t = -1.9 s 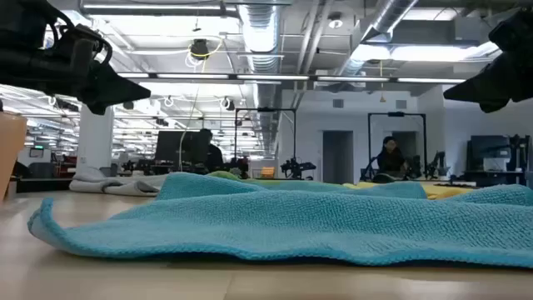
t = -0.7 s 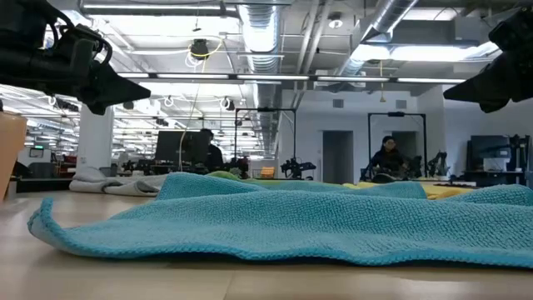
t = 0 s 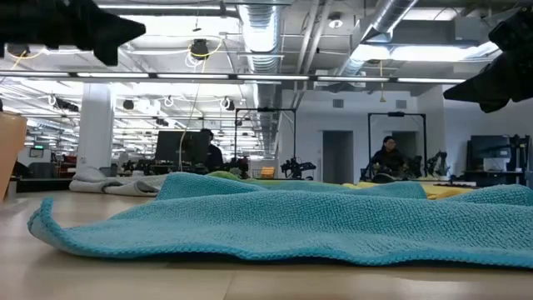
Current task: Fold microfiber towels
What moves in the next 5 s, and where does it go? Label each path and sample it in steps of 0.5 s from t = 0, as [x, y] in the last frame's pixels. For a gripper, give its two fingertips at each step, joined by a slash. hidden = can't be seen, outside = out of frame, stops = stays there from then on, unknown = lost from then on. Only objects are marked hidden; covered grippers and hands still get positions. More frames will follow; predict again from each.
robot's left gripper: [147, 28]/[147, 28] [172, 25]/[172, 25] [177, 30]/[177, 30] [172, 43]/[172, 43] [185, 68]/[185, 68] [188, 73]/[188, 73] [167, 47]/[167, 47] outside outside outside outside
robot's right gripper: [446, 95]/[445, 96] [446, 95]/[445, 96] [446, 95]/[445, 96] [446, 95]/[445, 96] [442, 59]/[441, 60] [430, 31]/[430, 32] [448, 16]/[447, 16] outside outside outside outside

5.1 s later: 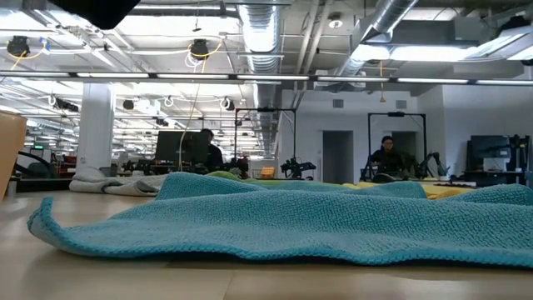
teal microfiber towel: [308, 217] [308, 217] [308, 217] [308, 217] [308, 217] [308, 217] [308, 217] [309, 216] [315, 208] [316, 171] [314, 171]
robot's left gripper: outside [64, 71]/outside [133, 88]/[71, 73] [82, 63]/[14, 28] [90, 110]/[36, 90] [47, 220]/outside [66, 222]/[8, 231] [35, 229]/[21, 232] [121, 159]/[121, 159] [212, 33]/[212, 33] [205, 49]/[205, 49]

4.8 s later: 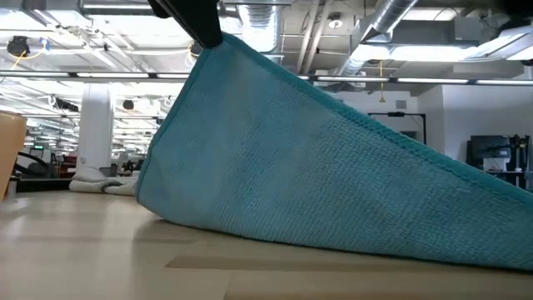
teal microfiber towel: [315, 171] [313, 171] [312, 172] [312, 172] [311, 172] [314, 171] [311, 165] [307, 161] [313, 154] [325, 127] [324, 115]
robot's left gripper: [211, 46]/[211, 46] [206, 49]/[206, 49] [203, 51]/[203, 51] [201, 52]/[201, 52] [201, 52]/[201, 52] [201, 52]/[201, 52] [211, 53]/[211, 53] [179, 62]/[179, 62] [161, 63]/[161, 63] outside outside

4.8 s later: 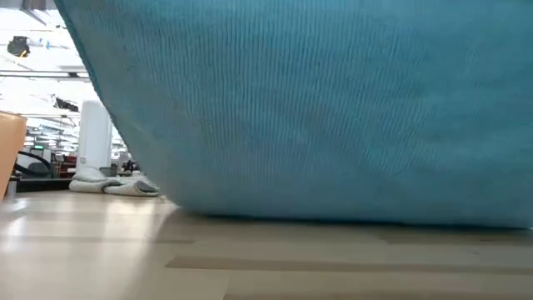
teal microfiber towel: [325, 108] [323, 124] [320, 141] [318, 157] [322, 163] [326, 173] [321, 181] [322, 182] [325, 194] [326, 202] [326, 202]
robot's left gripper: outside outside [146, 42]/[146, 42] [182, 64]/[182, 64] [197, 77]/[197, 77] [196, 105]/[196, 105] [169, 138]/[169, 138] [177, 141]/[177, 141] [183, 143]/[183, 145] [186, 137]/[184, 148] [164, 99]/[155, 109]
robot's right gripper: outside outside [483, 70]/[483, 70] [430, 105]/[430, 105] [429, 123]/[428, 123] [421, 130]/[420, 130] [404, 131]/[404, 131] [404, 133]/[404, 133] [405, 140]/[401, 134] [411, 144]/[399, 126] [439, 68]/[425, 63]

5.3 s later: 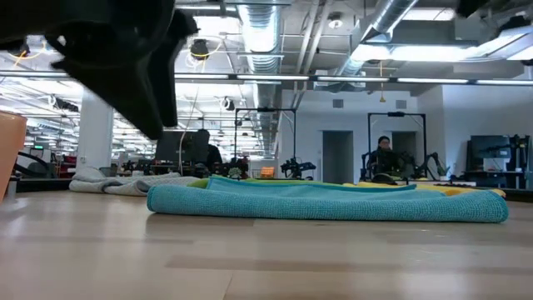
teal microfiber towel: [326, 202] [326, 202] [326, 202] [326, 202] [326, 202] [333, 200] [345, 195] [361, 189] [384, 186] [397, 176] [414, 171]
robot's left gripper: [170, 131]/[157, 142] [179, 180]/[165, 194] [186, 184]/[174, 198] [187, 185]/[176, 198] [171, 207]/[163, 217] [189, 183]/[189, 183] [254, 153]/[254, 153] [316, 135]/[316, 135] [366, 135]/[366, 135] [396, 93]/[396, 93] [403, 89]/[403, 89]
robot's right gripper: outside/[462, 12] outside/[479, 7] outside/[478, 8] outside/[478, 8] outside/[478, 8] outside/[478, 8] outside/[480, 13] outside/[485, 13] outside outside outside

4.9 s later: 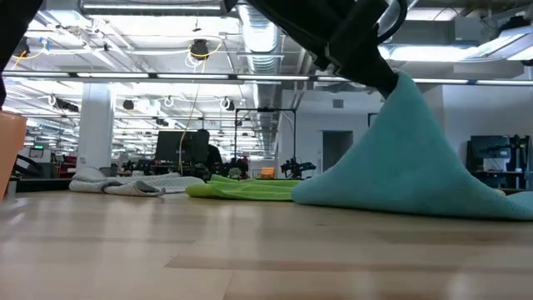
teal microfiber towel: [411, 168] [423, 180] [429, 196] [427, 198] [426, 200] [404, 202] [355, 202] [321, 205] stops
green microfiber towel: [260, 189] [260, 189] [260, 189] [260, 189] [260, 189] [258, 189] [251, 189] [236, 188] stops
robot's left gripper: [397, 88]/[397, 88] [437, 122]/[437, 122] [460, 153]/[462, 154] [454, 145]/[474, 149] [384, 156]/[393, 162] [357, 205]/[365, 215] [270, 204]/[268, 213] [279, 164]/[275, 172] [246, 101]/[231, 109] [211, 136]/[192, 153] [252, 176]/[234, 200]

